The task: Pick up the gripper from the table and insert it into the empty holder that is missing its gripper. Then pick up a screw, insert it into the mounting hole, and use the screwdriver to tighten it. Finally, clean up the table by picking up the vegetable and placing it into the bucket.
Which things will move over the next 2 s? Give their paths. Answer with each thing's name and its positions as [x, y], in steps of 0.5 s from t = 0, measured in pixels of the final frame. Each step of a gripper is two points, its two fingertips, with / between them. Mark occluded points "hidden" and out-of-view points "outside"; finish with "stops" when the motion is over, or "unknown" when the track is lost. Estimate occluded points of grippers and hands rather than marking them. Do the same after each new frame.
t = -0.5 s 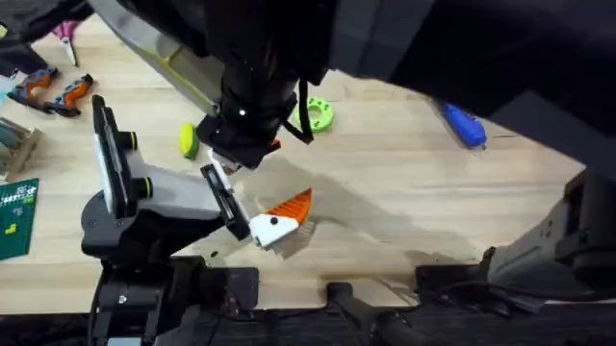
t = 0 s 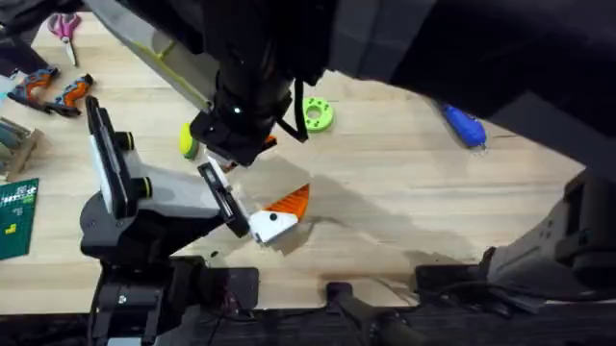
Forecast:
right gripper: [218, 156]/[234, 166] [215, 153]/[230, 164] [216, 154]/[233, 165] [214, 155]/[238, 167] [203, 144]/[228, 158]

